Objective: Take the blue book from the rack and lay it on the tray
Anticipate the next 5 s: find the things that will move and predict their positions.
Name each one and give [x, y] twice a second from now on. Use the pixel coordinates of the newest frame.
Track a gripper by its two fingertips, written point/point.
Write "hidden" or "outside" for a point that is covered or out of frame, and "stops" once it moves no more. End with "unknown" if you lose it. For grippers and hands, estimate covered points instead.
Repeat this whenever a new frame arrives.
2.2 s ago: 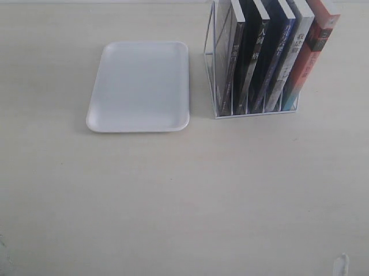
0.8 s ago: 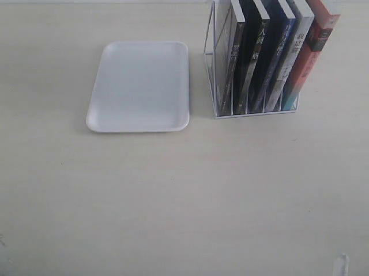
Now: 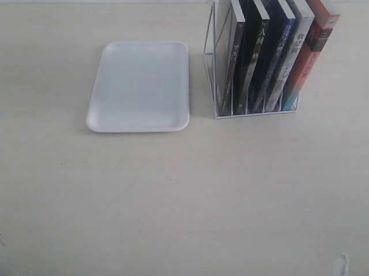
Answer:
red and teal book: [304, 47] [304, 47] [304, 47] [306, 40] [308, 29] [310, 18] [310, 14] [310, 15] [308, 24] [307, 35] [305, 46]
black robot gripper: outside [319, 8]/[348, 1] [317, 16]/[341, 13] outside outside outside outside outside outside outside outside

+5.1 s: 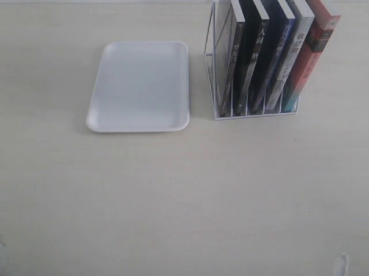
black book with white lettering: [249, 49] [249, 49] [249, 49] [249, 49] [249, 49] [251, 44] [254, 37] [256, 31] [257, 22] [258, 18] [255, 32]

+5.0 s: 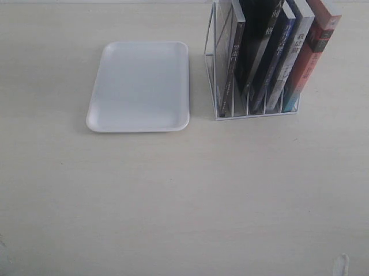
blue book with crescent moon: [269, 47] [269, 47] [269, 47] [269, 47] [268, 47] [268, 47] [271, 44] [275, 22] [275, 19] hidden hidden
black book with white lettering: [255, 32] [246, 51] stops
black robot gripper: outside outside outside outside outside [258, 3]/[288, 3] [271, 8]/[286, 6] outside outside outside outside

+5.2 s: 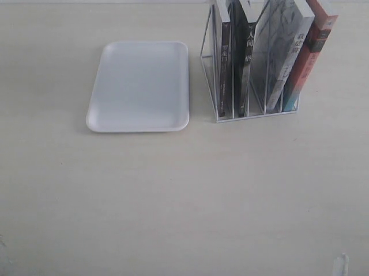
blue book with crescent moon: hidden [122, 19] [135, 37] hidden hidden hidden hidden [137, 86] stops
black robot gripper: outside outside [140, 56]/[140, 44] [133, 51]/[133, 36] [133, 52]/[133, 38] [137, 61]/[137, 45] [132, 70]/[134, 46] [101, 72]/[112, 23] outside outside outside

